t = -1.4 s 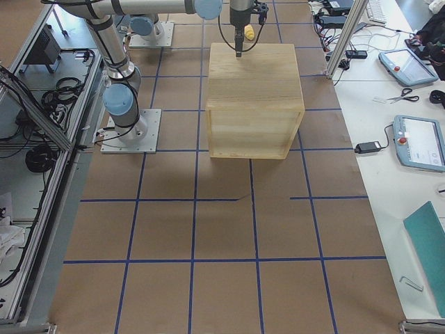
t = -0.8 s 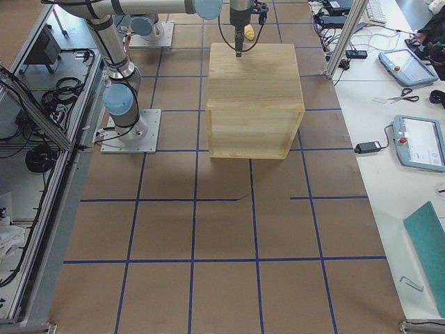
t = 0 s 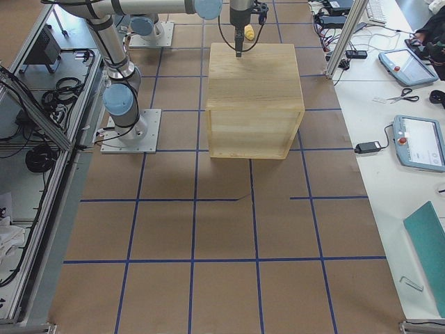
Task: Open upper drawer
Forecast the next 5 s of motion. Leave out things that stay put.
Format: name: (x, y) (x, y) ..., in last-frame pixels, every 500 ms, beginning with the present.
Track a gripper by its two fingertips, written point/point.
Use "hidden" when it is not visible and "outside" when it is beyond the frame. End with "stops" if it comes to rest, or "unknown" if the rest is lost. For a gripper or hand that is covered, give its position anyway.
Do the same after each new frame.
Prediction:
right gripper: outside outside outside outside outside (249, 38)/(249, 34) (248, 45)/(248, 41) (247, 50)/(247, 46) (246, 52)/(246, 48) stops

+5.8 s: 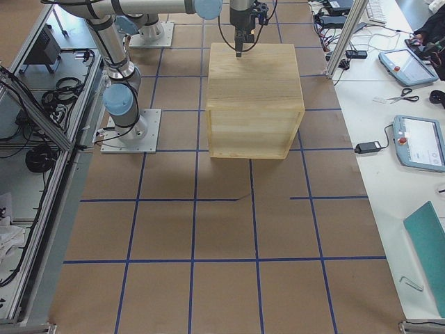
wooden upper drawer: hidden hidden hidden (253, 62) (253, 56) (253, 52) (253, 49) (253, 45) stops
right gripper: (248, 54)/(248, 50) (249, 52)/(249, 48) (250, 50)/(250, 46) (252, 47)/(252, 43) (253, 43)/(253, 39) (255, 39)/(255, 36) (254, 34)/(254, 31) (253, 29)/(253, 25) (252, 24)/(252, 21) outside outside

